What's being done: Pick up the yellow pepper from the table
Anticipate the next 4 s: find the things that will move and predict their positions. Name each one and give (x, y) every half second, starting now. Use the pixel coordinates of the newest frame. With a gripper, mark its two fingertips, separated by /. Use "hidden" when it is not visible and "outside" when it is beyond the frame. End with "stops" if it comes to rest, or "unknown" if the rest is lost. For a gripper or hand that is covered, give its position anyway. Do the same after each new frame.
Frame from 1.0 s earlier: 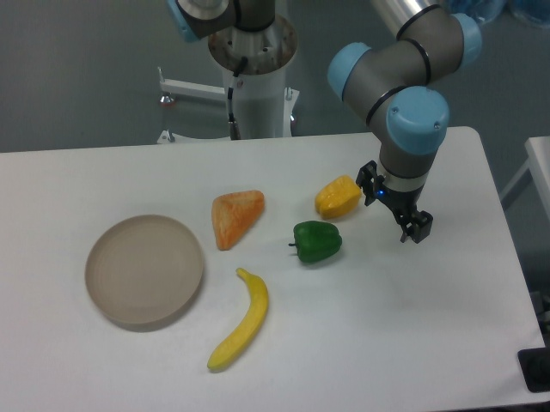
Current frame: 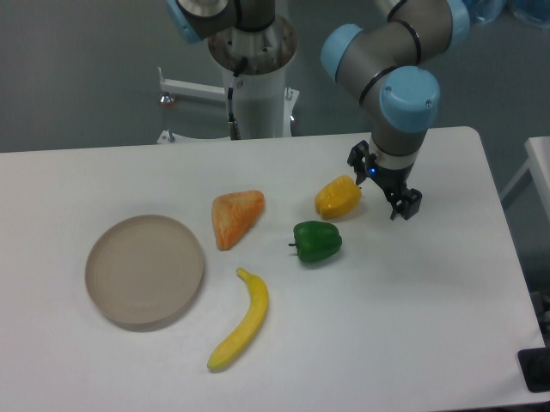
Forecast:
yellow pepper: (338, 197) (338, 197) (338, 197) (338, 197) (338, 197) (338, 198) (357, 194) (376, 210) (383, 229)
gripper: (394, 217)/(362, 185) (377, 204)/(348, 173) (358, 199)/(331, 169) (356, 199)/(329, 169) (349, 207)/(322, 177) (340, 206)/(331, 195) (363, 200)/(355, 192) (386, 212)/(377, 203) (388, 243)/(380, 235)

